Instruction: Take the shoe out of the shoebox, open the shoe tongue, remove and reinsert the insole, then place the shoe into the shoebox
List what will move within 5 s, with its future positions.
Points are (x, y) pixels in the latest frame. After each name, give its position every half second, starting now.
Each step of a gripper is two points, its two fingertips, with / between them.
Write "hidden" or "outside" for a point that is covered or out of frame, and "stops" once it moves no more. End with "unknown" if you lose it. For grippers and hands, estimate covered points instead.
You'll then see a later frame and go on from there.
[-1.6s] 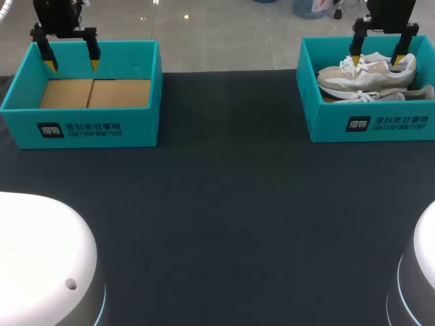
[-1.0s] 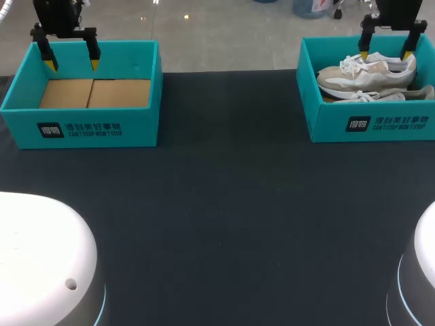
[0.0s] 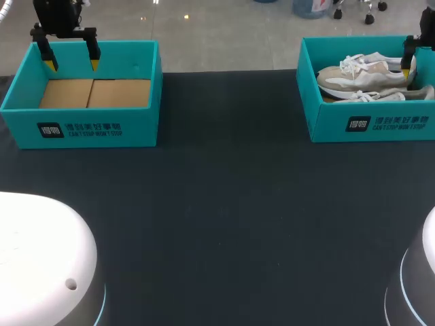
white sneaker: (378, 104) (378, 104) (378, 104) (378, 101) (378, 98) (383, 83) (388, 60) (383, 54) (372, 63) (361, 71) (317, 118)
robot's right gripper: (407, 78)/outside (412, 90)/outside (410, 100)/outside (414, 108)/outside (426, 109)/(431, 109) outside outside outside outside (424, 72)/(430, 72) (388, 115)/(394, 115)

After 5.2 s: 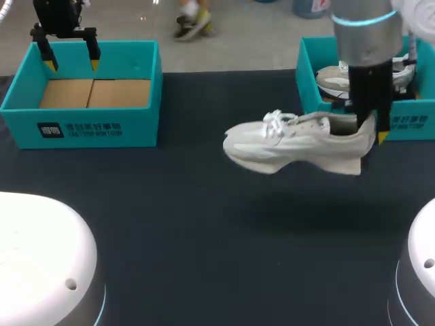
white sneaker: (300, 143) (273, 177) (272, 176) (236, 185) (214, 197) (209, 213) (209, 221) stops
robot's right gripper: (373, 139)/(379, 138) (347, 173)/(353, 172) (346, 173)/(352, 172) (313, 185)/(319, 185) (286, 193)/(292, 193) (277, 212)/(282, 212) (274, 219)/(278, 219) (268, 225)/(280, 223) (247, 212)/(284, 205) (250, 194)/(288, 182) (244, 196)/(278, 175)

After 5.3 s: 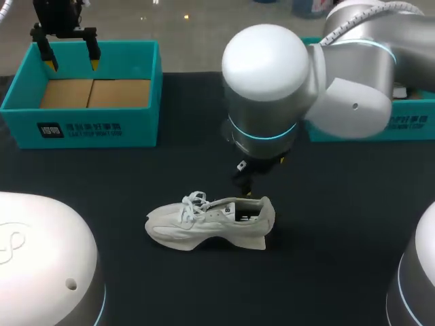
robot's right gripper: (247, 191)/(275, 163) (258, 196)/(270, 160) (278, 184)/(277, 149) (285, 182)/(281, 148) (294, 183)/(292, 150) (325, 191)/(319, 158) (330, 216)/(324, 183) (331, 221)/(325, 188) (331, 221)/(325, 188) (330, 221)/(325, 188) (299, 232)/(296, 198)

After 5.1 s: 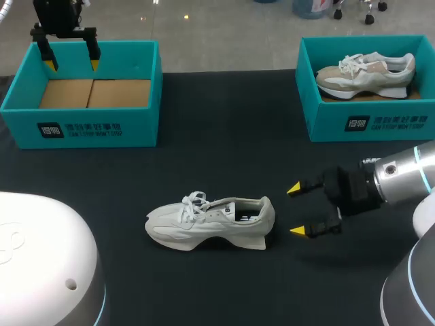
white sneaker: (211, 223) (211, 223) (211, 223) (211, 222) (216, 220) (225, 217) stops
robot's left gripper: (58, 70)/(93, 70) (58, 70)/(93, 70) (58, 70)/(93, 70) (58, 70)/(93, 70) (58, 70)/(93, 70) (58, 70)/(93, 70) (58, 70)/(93, 70) (64, 73)/(100, 72) (93, 86)/(130, 83) (135, 111)/(171, 109) (157, 119)/(193, 119)
robot's right gripper: (293, 231)/(290, 198) (278, 233)/(279, 201) (262, 236)/(263, 205) (253, 242)/(253, 211) (257, 235)/(257, 209) (270, 229)/(267, 204) stops

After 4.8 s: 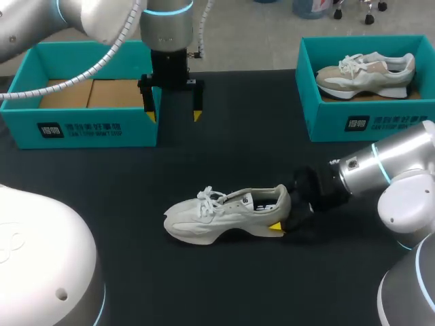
robot's left gripper: (155, 120)/(191, 119) (157, 119)/(193, 119) (173, 136)/(209, 136) (197, 164)/(234, 165) (218, 176)/(254, 183) (228, 185)/(262, 195) (227, 191)/(260, 202) (223, 197)/(256, 207) (210, 198)/(245, 205) (206, 192)/(242, 198) (214, 195)/(229, 196)

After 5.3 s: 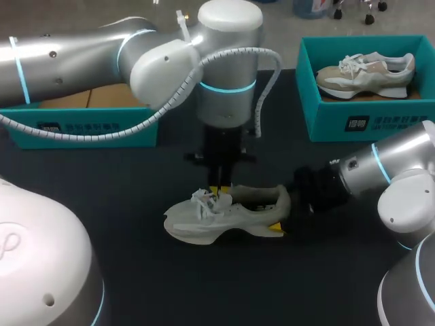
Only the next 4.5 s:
robot's left gripper: (217, 194)/(219, 195) (197, 194)/(199, 194) (180, 204)/(181, 204) (174, 218)/(176, 218) (166, 215)/(191, 210) (162, 198)/(198, 195) (166, 173)/(202, 177) (175, 135)/(203, 152) (190, 130)/(214, 151) (210, 127)/(218, 154)

